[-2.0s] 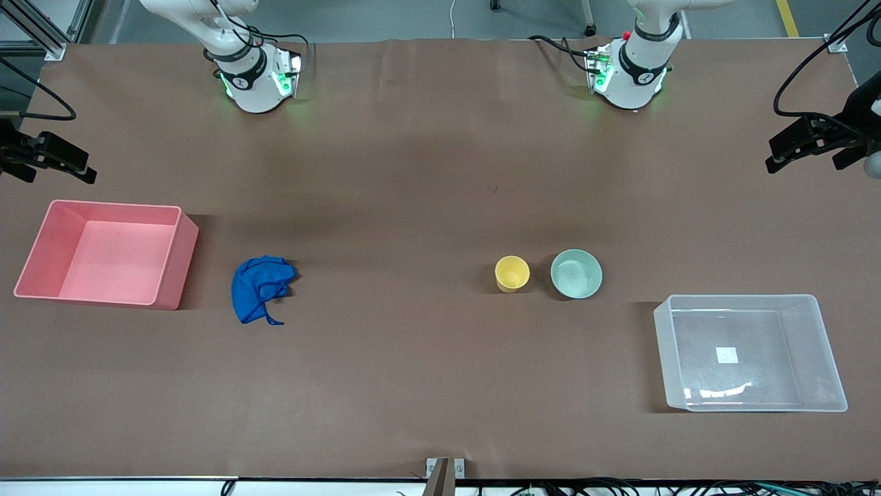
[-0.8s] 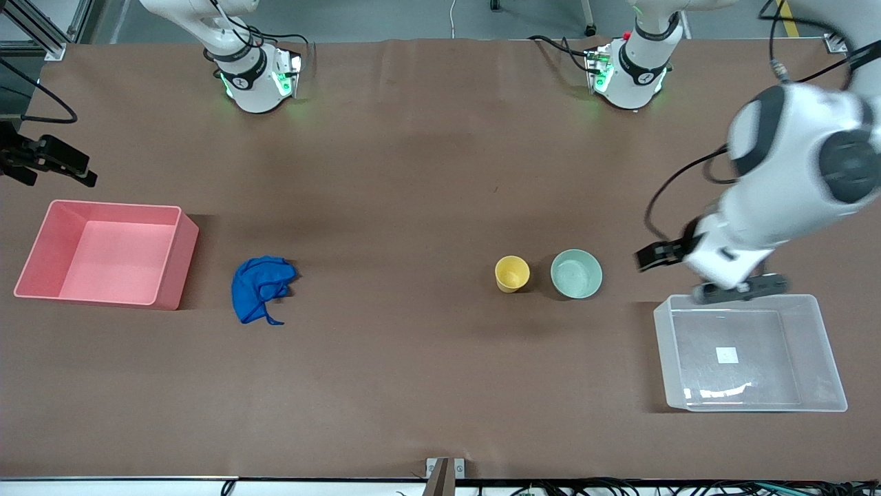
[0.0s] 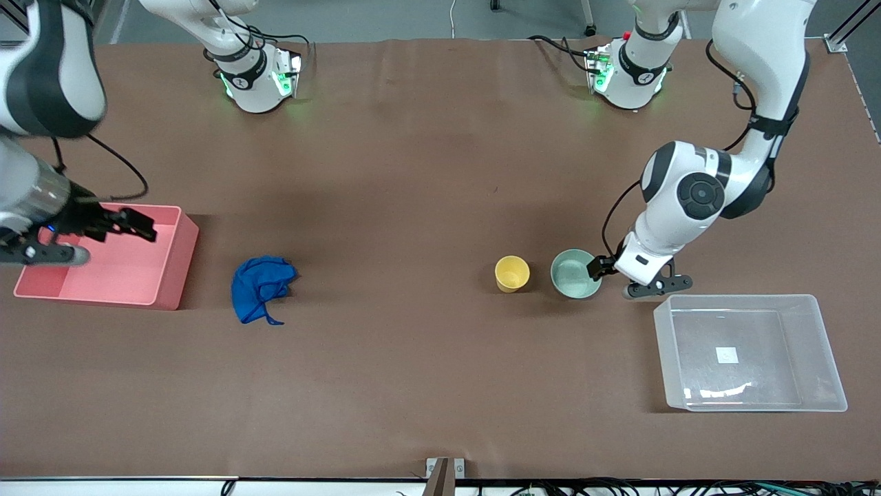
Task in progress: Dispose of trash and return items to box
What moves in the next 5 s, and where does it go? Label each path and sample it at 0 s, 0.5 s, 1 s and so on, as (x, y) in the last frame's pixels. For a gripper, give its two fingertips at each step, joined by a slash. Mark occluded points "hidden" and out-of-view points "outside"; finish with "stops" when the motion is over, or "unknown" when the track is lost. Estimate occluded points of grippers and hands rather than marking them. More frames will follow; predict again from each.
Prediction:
blue cloth: (262, 287) (262, 287) (262, 287) (261, 287) (260, 287) (259, 287) (220, 275) (170, 255) (127, 242) (116, 243) (126, 255)
mint green bowl: (575, 274) (575, 274) (597, 285) (638, 299) (704, 328) (706, 333) stops
robot's left gripper: (595, 278)/(631, 272) (592, 275)/(613, 272) (601, 283)/(602, 283) (662, 290)/(663, 290) (737, 326)/(738, 326) (729, 336)/(730, 336) (729, 342)/(745, 342) (690, 321)/(728, 315) (596, 291)/(628, 280) (530, 276)/(558, 262) (514, 273)/(533, 263)
robot's right gripper: (106, 237)/(152, 237) (171, 280)/(212, 279) (219, 293)/(255, 291) (242, 280)/(276, 277) (257, 278)/(272, 276) (263, 279)/(266, 279) (223, 273)/(227, 273) (167, 244)/(171, 244) (118, 234)/(122, 234) (109, 235)/(113, 235) (126, 252)/(129, 252)

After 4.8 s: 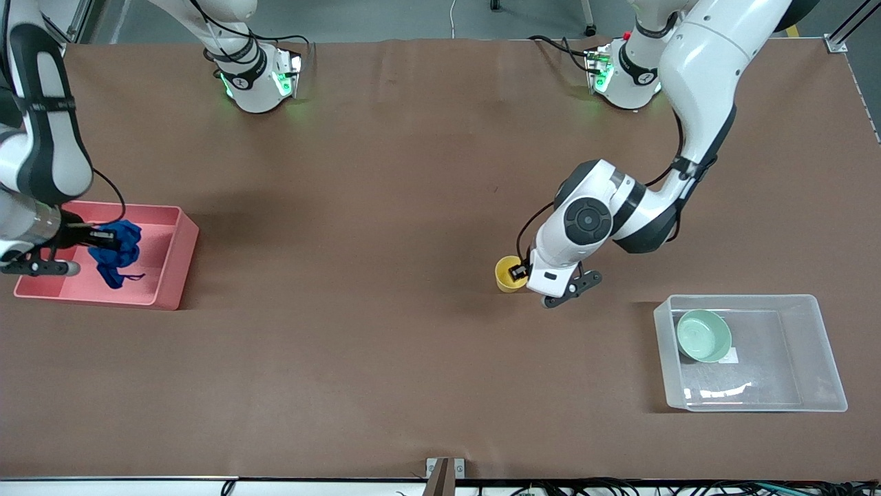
blue cloth: (117, 251) (140, 262) stops
yellow cup: (512, 274) (509, 274) (542, 304) (658, 325) (727, 318) (719, 327) stops
robot's left gripper: (518, 275)/(540, 263) (516, 272)/(524, 267) (551, 296)/(552, 296) (674, 321)/(675, 320) (745, 316)/(746, 316) (735, 325)/(736, 325) (727, 327)/(731, 326) (751, 334)/(787, 329) (780, 282)/(835, 276) (776, 220)/(840, 215) (763, 170)/(826, 171)
robot's right gripper: (113, 245)/(117, 245) (135, 255)/(142, 255) (102, 261)/(135, 260) (43, 268)/(90, 265) (27, 247)/(83, 241) (10, 200)/(69, 195) (40, 192)/(99, 186) (43, 192)/(101, 186) (39, 193)/(98, 188) (33, 200)/(92, 196) (31, 201)/(89, 197)

